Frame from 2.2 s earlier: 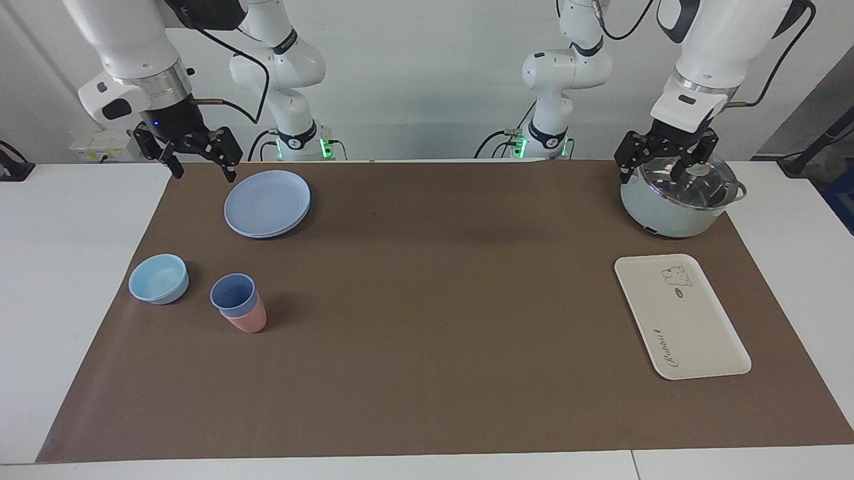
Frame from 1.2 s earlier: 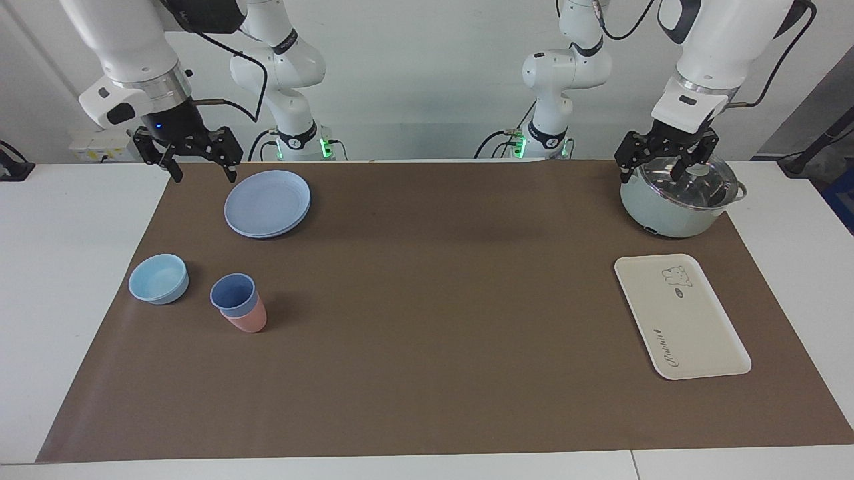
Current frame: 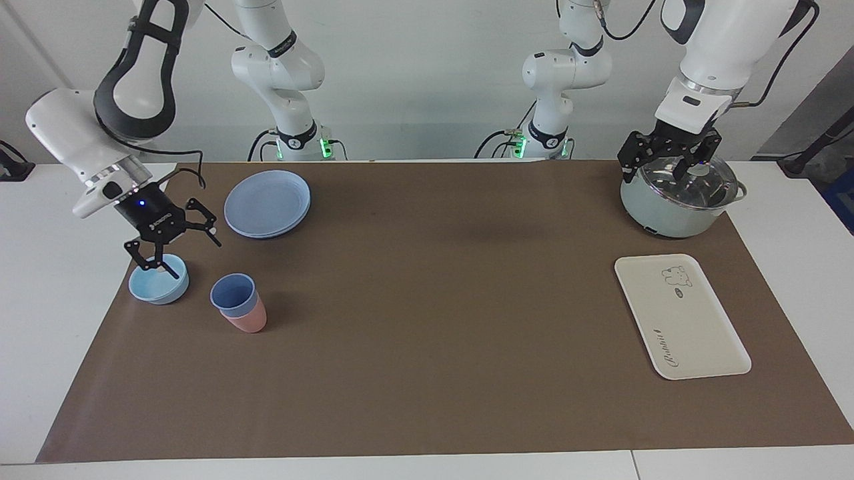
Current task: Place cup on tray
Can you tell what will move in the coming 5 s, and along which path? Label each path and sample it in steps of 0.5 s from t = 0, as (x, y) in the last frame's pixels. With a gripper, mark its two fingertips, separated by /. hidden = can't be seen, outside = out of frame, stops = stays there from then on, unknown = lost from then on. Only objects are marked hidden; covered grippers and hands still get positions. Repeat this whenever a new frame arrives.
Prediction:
blue cup: (237, 300) (237, 300) (237, 300) (237, 300) (239, 301) (243, 288) (253, 261) (293, 235) (384, 201) (398, 196) (399, 197)
pink cup: (243, 309) (243, 309) (243, 309) (243, 309) (245, 310) (247, 295) (254, 265) (288, 237) (369, 205) (380, 201) (380, 203)
robot's left gripper: (630, 179)/(677, 176) (630, 179)/(677, 176) (630, 179)/(677, 176) (630, 179)/(677, 176) (630, 179)/(677, 176) (630, 179)/(677, 176) (611, 179)/(654, 178) (553, 188)/(584, 193) (483, 209)/(503, 213) (433, 204)/(450, 207) (419, 195)/(434, 199)
robot's right gripper: (182, 284)/(219, 254) (195, 297)/(227, 266) (219, 313)/(247, 282) (229, 324)/(259, 293) (240, 326)/(266, 299) (241, 321)/(269, 292) (244, 280)/(275, 252) (309, 252)/(340, 226) (365, 225)/(392, 201) (378, 221)/(402, 197) (379, 223)/(403, 199)

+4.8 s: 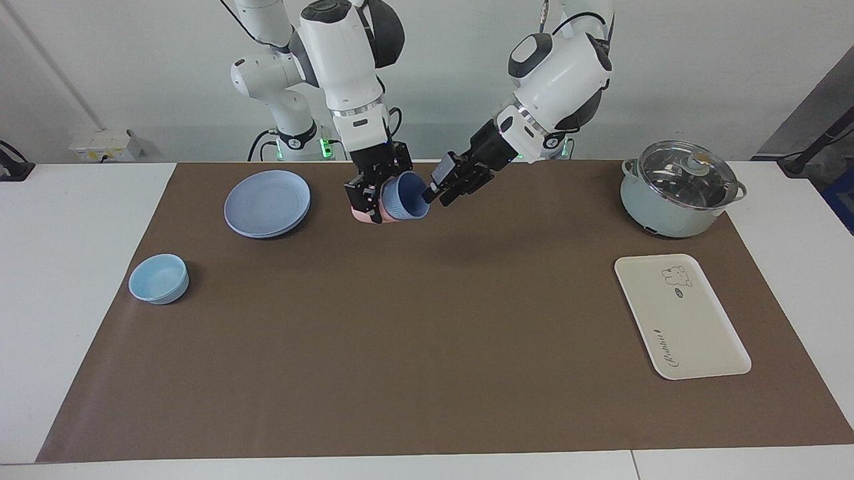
blue cup: (399, 197) (400, 197) (404, 196) (483, 204) (605, 233) (674, 247) (698, 271) (702, 290) (702, 293) stops
pink cup: (380, 203) (380, 203) (382, 204) (366, 211) (301, 244) (259, 282) (242, 305) (235, 314) stops
robot's left gripper: (427, 199)/(442, 202) (420, 195)/(423, 196) (425, 197)/(427, 198) (529, 205)/(530, 206) (631, 228)/(633, 228) (708, 234)/(710, 234) (722, 271)/(724, 270) (723, 285)/(725, 285) (724, 286)/(726, 285) (720, 287)/(741, 281) (721, 275)/(748, 271)
robot's right gripper: (379, 222)/(403, 199) (379, 223)/(403, 199) (379, 223)/(403, 199) (366, 228)/(393, 205) (286, 266)/(319, 238) (255, 309)/(285, 279) (230, 327)/(261, 298) (230, 339)/(257, 309) (231, 340)/(261, 307) (225, 334)/(256, 299) (198, 292)/(232, 258)

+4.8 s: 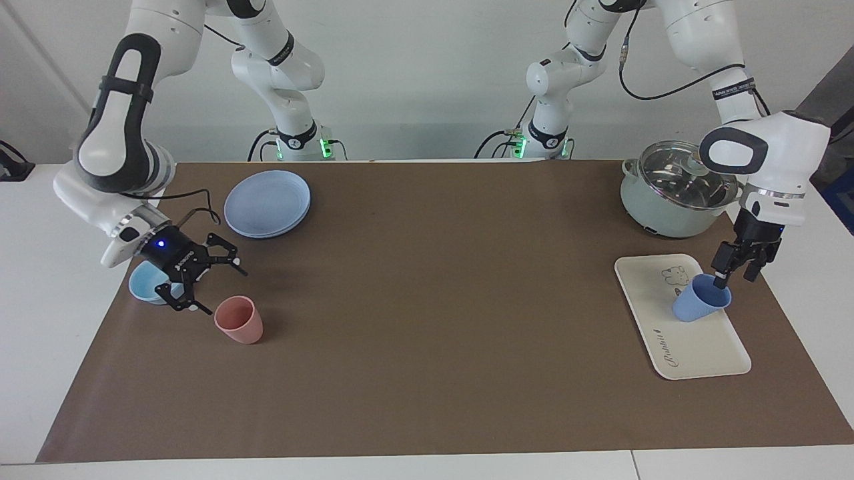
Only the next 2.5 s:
robot's left gripper: (722, 286)/(750, 279) (726, 252)/(752, 251) (686, 203)/(727, 204) (646, 190)/(693, 190) (649, 204)/(696, 203) (643, 201)/(688, 200)
robot's right gripper: (213, 313)/(246, 277) (181, 284)/(220, 255) (202, 263)/(249, 253) (174, 199)/(223, 197) (162, 166)/(213, 165) (168, 171)/(219, 169)

